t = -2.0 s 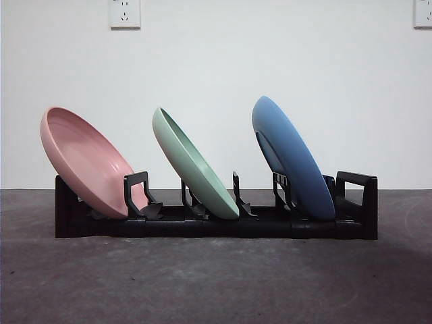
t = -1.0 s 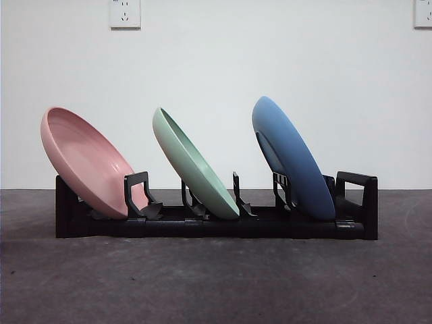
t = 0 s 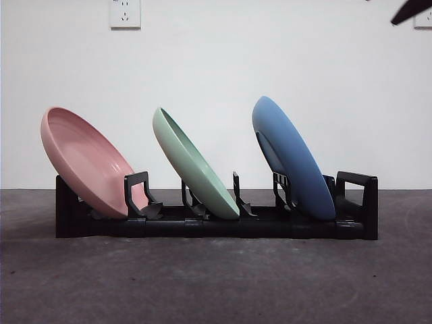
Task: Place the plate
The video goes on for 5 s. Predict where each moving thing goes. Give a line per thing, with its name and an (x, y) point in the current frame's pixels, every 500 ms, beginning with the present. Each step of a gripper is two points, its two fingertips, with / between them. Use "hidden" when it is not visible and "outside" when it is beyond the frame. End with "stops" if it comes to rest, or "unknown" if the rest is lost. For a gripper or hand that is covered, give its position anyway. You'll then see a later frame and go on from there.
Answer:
blue plate: (294, 159) (294, 159) (294, 159) (289, 151) (284, 77) (294, 29) (300, 99) (216, 240) (209, 269) stops
right gripper: (367, 0)/(393, 24) (265, 46)/(291, 64) (247, 108)/(275, 110) (257, 111)/(265, 106) (253, 24)/(263, 20) outside (273, 71)/(280, 60) (189, 267)/(193, 247) (159, 323)/(177, 300) (127, 137)/(174, 123) (314, 69)/(348, 70)

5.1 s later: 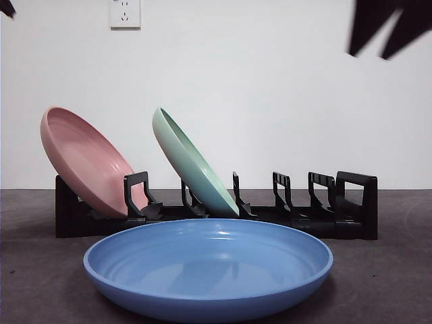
pink plate: (94, 163) (94, 163) (94, 163) (93, 162) (85, 153) (68, 109) (51, 58) (51, 33) (44, 58) (69, 117) (119, 150)
left gripper: (0, 30)/(13, 17) (25, 73)/(59, 65) (41, 108)/(72, 107) (51, 112)/(69, 112) (50, 106)/(54, 108) outside outside outside outside outside outside
right gripper: (352, 55)/(384, 59) (394, 66)/(428, 69) (400, 69)/(431, 70) (400, 69)/(431, 70) stops

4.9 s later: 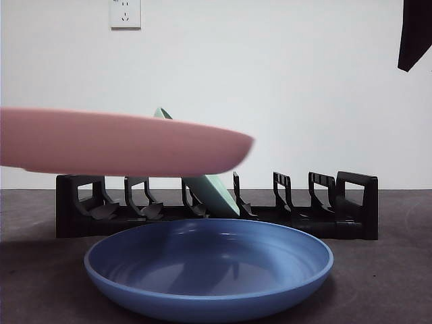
pink plate: (111, 142) (174, 209) (209, 253) stops
green plate: (194, 164) (194, 164) (194, 164) (194, 164) (194, 164) (194, 164) (194, 164) (192, 155) (189, 107) (224, 41) (224, 62)
left gripper: outside (65, 193)/(79, 186) (99, 236)/(111, 230) (51, 163)/(104, 136) outside outside outside outside outside outside outside
right gripper: (403, 70)/(431, 72) (403, 70)/(431, 72) (403, 70)/(431, 72) (401, 70)/(431, 71) (319, 52)/(354, 69) (165, 52)/(203, 70) (139, 105)/(174, 114) (147, 111)/(164, 110) (143, 73)/(153, 70) outside outside

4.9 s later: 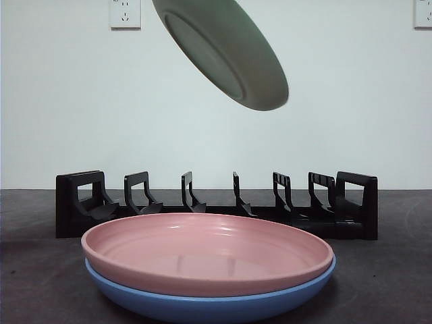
green plate: (220, 44) (240, 133) (216, 205) (208, 242) stops
right gripper: outside (191, 103)/(201, 91) (188, 200)/(196, 186) (175, 256)/(186, 241) (264, 97)/(278, 91) (375, 80)/(389, 80) (420, 73)/(431, 75) (419, 72)/(431, 74) (419, 71)/(431, 73) outside outside

